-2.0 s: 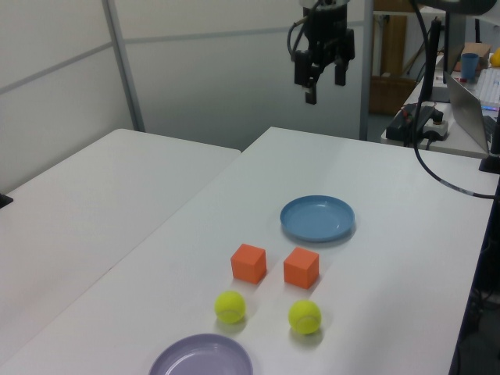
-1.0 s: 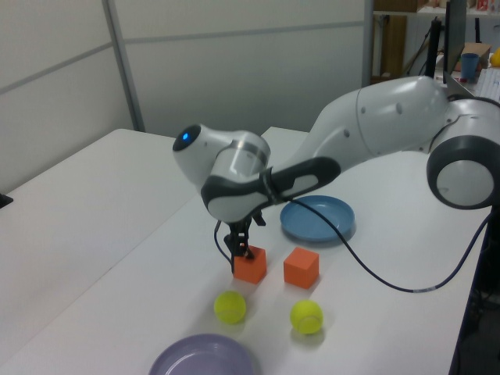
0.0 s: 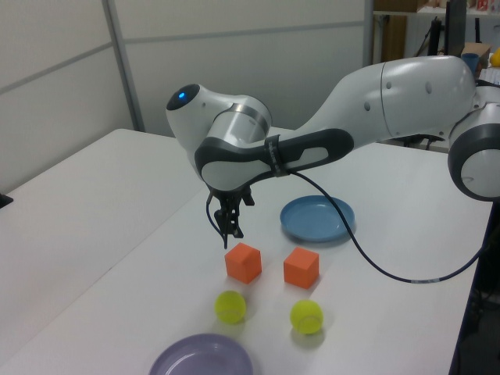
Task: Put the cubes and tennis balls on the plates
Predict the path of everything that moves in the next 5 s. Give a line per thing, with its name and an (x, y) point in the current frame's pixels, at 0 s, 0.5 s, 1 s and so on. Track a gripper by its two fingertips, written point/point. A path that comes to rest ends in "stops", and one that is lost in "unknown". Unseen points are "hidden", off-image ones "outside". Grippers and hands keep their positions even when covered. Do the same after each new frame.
orange cube: (244, 262) (244, 262) (244, 262) (243, 262) (249, 243) (281, 209) (321, 204) (324, 209) stops
gripper: (250, 207)/(240, 237) (255, 235)/(246, 265) (251, 244)/(242, 275) (253, 247)/(247, 279) (252, 249)/(247, 270) (295, 194)/(287, 214) (332, 195)/(323, 219) (317, 183)/(304, 210) (261, 217)/(252, 248) (236, 259)/(231, 295) (229, 283)/(226, 321)

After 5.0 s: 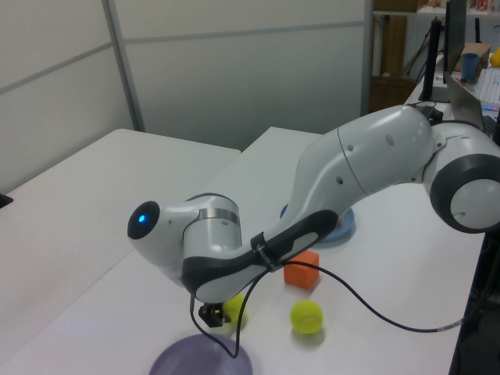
orange cube: (302, 267) (302, 267) (302, 267) hidden (302, 267) (302, 267) (302, 267) (301, 265) (295, 246) (299, 217) (310, 214)
yellow tennis ball: (230, 307) (230, 307) (209, 335) (213, 360) (225, 352) stops
gripper: (229, 283)/(226, 321) (230, 292)/(229, 319) (197, 309)/(196, 339) (210, 340)/outside (237, 268)/(232, 312) (302, 224)/(299, 260) (308, 238)/(307, 273) (311, 247)/(311, 281) (305, 242)/(304, 266) (316, 200)/(311, 222) (315, 192)/(307, 220)

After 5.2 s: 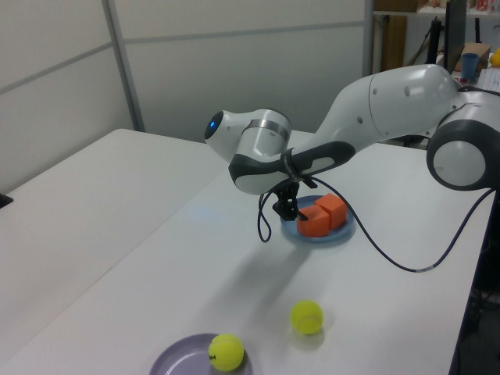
yellow tennis ball: (226, 352) (226, 352) (226, 352) (226, 352) (226, 352) (226, 352) (205, 363) (193, 373) stops
yellow tennis ball: (306, 316) (306, 316) (306, 316) (306, 316) (305, 314) (277, 302) (196, 332) (176, 357) (172, 340) (180, 306) hidden
gripper: (314, 189)/(305, 219) (309, 196)/(302, 228) (317, 246)/(322, 282) (317, 282)/(327, 320) (311, 296)/(319, 327) (289, 288)/(293, 315) (211, 315)/(212, 346) (185, 337)/(185, 371) (182, 328)/(180, 361) (192, 287)/(187, 318) (229, 304)/(228, 335)

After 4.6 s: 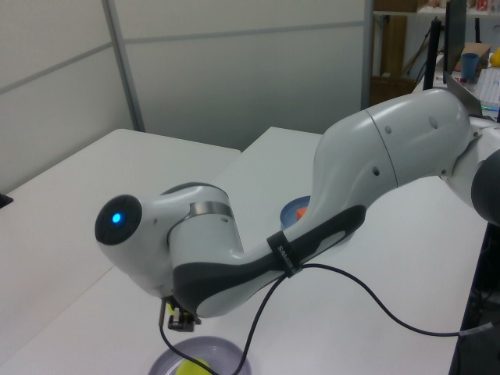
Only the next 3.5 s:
yellow tennis ball: (184, 305) hidden (214, 348) stops
gripper: (198, 289)/(194, 320) (230, 307)/(230, 337) (231, 313)/(226, 358) (216, 278)/(201, 322) (255, 186)/(233, 215) (287, 149)/(263, 172) (296, 140)/(271, 162) (298, 135)/(273, 157)

